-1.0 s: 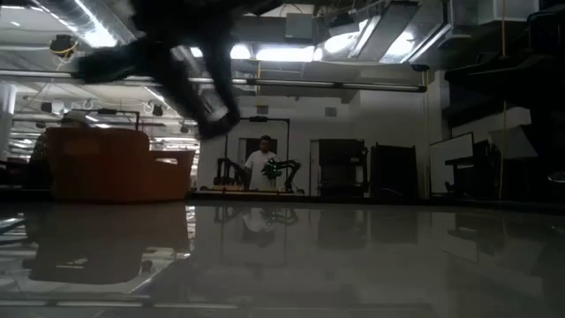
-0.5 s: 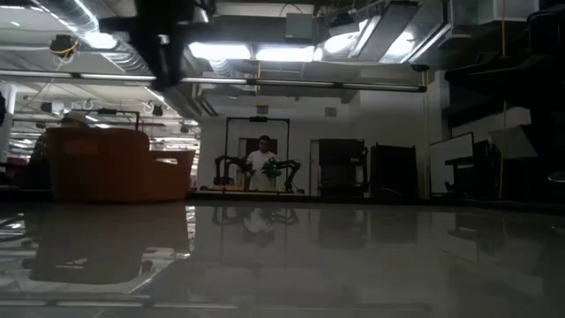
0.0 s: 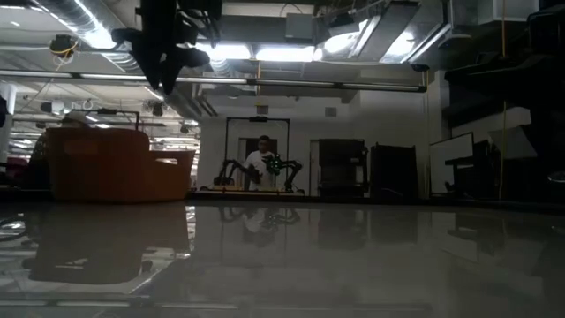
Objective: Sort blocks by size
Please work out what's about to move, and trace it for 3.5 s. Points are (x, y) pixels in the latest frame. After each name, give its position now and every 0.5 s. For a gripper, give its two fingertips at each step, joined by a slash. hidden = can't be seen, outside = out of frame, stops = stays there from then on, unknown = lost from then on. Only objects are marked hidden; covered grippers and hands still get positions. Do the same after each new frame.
robot's left gripper: (158, 89)/(168, 93) (157, 84)/(165, 89) (142, 110)/(150, 111) (136, 154)/(146, 153) (198, 86)/(202, 79) (187, 54)/(183, 42) (160, 87)/(155, 77) (153, 117)/(147, 112)

